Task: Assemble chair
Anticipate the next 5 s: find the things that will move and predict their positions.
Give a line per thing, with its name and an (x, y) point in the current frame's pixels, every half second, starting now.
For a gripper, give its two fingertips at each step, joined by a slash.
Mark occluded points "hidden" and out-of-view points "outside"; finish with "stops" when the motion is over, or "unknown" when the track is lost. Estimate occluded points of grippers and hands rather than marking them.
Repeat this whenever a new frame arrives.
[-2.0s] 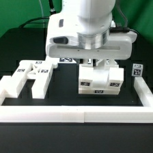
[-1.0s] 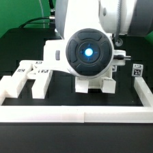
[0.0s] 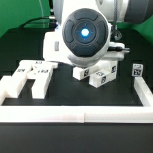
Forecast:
gripper: (72, 56)/(95, 56) (68, 56)/(91, 56) (66, 54)/(90, 55) (65, 61)/(89, 61) (54, 64)/(79, 63) (50, 67)/(75, 67) (44, 70)/(69, 70) (29, 76)/(55, 75) (27, 77)/(52, 77) (26, 84)/(51, 83) (27, 89)/(51, 88)

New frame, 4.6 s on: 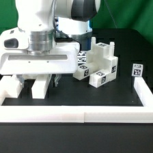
white chair back frame: (32, 76) (32, 76) (32, 76) (30, 76) (34, 66) (38, 62) (42, 53) (46, 47) (51, 45) (61, 32) (71, 30)
gripper: (26, 86)/(50, 85) (28, 89)/(52, 88) (33, 89)/(48, 88) (36, 89)/(47, 88) (40, 80)/(51, 79) (45, 73)/(57, 72) (48, 68)/(59, 67) (51, 57)/(63, 57) (53, 57)/(63, 58) (59, 42)/(68, 43) (73, 41)/(84, 42)

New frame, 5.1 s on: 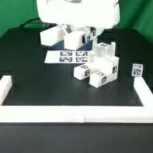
white chair back frame: (73, 30) (85, 26) (95, 26) (105, 27) (107, 28) (106, 29) (106, 32) (107, 33) (108, 33) stops
gripper: (73, 41)/(84, 42) (86, 35)/(96, 37) (90, 35)/(99, 37) (99, 35)/(106, 38) (100, 37)/(108, 40) (100, 39)/(109, 41) (101, 41)/(109, 43) (101, 43)/(110, 45) (104, 43)/(113, 46) (104, 44)/(113, 47) (104, 45)/(113, 48)

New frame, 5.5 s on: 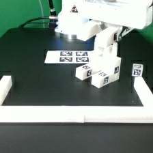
white chair back frame: (111, 27) (111, 27) (112, 27) (113, 26) (118, 27) (122, 28) (119, 28) (116, 25) (120, 25) (126, 25) (117, 26)
gripper: (107, 37)/(116, 39) (107, 37)/(116, 40) (107, 38)/(116, 41) (109, 37)/(118, 40) (111, 38)/(120, 41) (117, 40)/(126, 42) (115, 40)/(124, 42) (111, 33)/(120, 36) (116, 35)/(125, 37) (120, 33)/(129, 34) (114, 34)/(124, 36)

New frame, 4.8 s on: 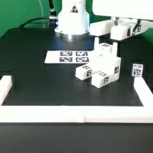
white chair back frame: (123, 26) (107, 26) (109, 28) (109, 30) (110, 31) (113, 31) (113, 32) (112, 32) (111, 32) stops
gripper: (120, 34)/(129, 35) (104, 34)/(113, 36) (104, 36)/(113, 38) (103, 38)/(111, 40) (105, 40)/(113, 42) (110, 41)/(118, 43) (109, 41)/(118, 43) (110, 42)/(119, 43) (109, 41)/(118, 42) (107, 41)/(117, 43) (107, 42)/(116, 43)

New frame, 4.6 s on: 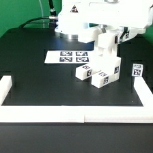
gripper: (107, 41)/(117, 43) (108, 42)/(117, 43) (108, 41)/(118, 42) (109, 41)/(118, 42) (110, 41)/(119, 42) (110, 42)/(120, 43) (106, 42)/(116, 43) (105, 41)/(114, 43) stops

